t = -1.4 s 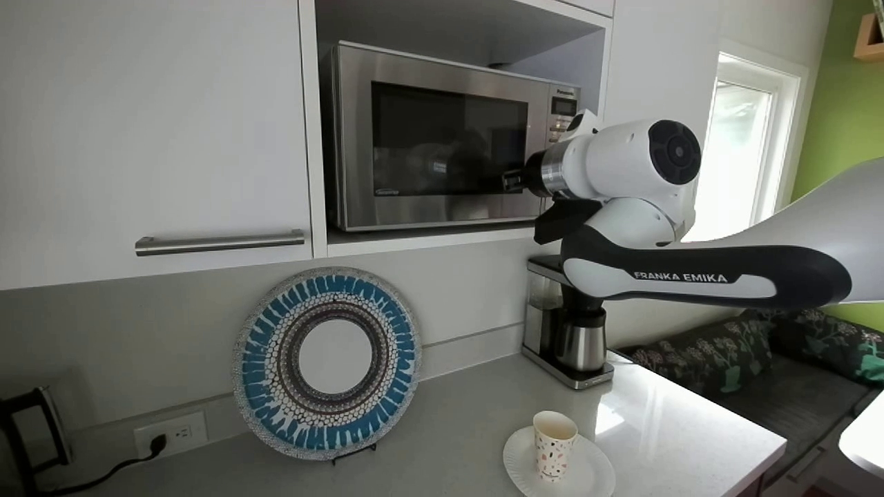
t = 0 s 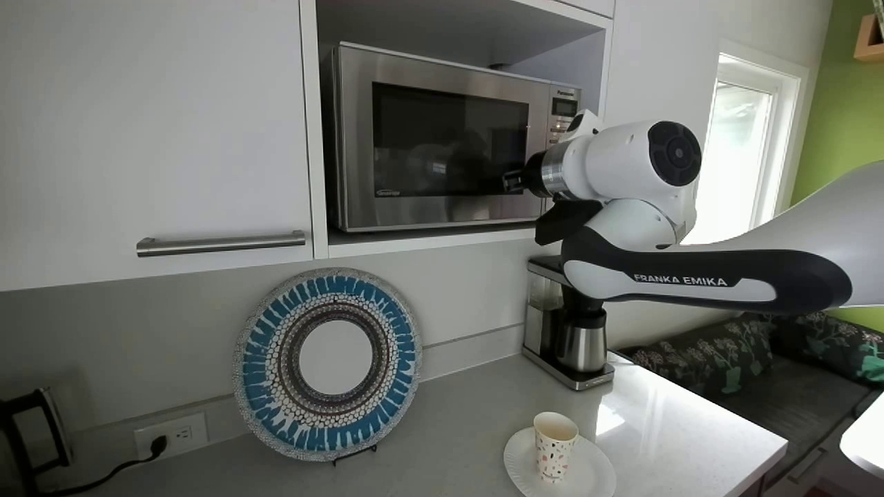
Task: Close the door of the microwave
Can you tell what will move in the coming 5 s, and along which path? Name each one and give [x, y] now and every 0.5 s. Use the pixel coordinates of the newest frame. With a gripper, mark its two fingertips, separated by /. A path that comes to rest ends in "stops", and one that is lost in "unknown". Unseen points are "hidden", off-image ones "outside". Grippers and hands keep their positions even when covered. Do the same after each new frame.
gripper: [522, 178]/[485, 189] [529, 176]/[491, 187] [558, 174]/[520, 188] [585, 177]/[550, 189] [572, 188]/[556, 192] [566, 186]/[566, 186] stops

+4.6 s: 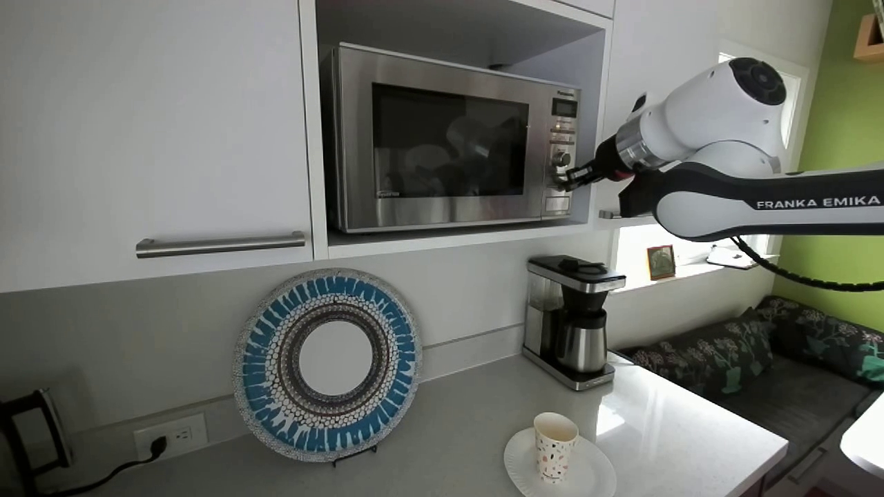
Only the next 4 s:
gripper: [566, 187]/[566, 187] [570, 184]/[570, 184] [590, 175]/[579, 178] [614, 164]/[583, 173] [631, 158]/[593, 169] [650, 156]/[608, 165] [648, 156]/[603, 162] [659, 159]/[611, 168] [660, 159]/[612, 167]

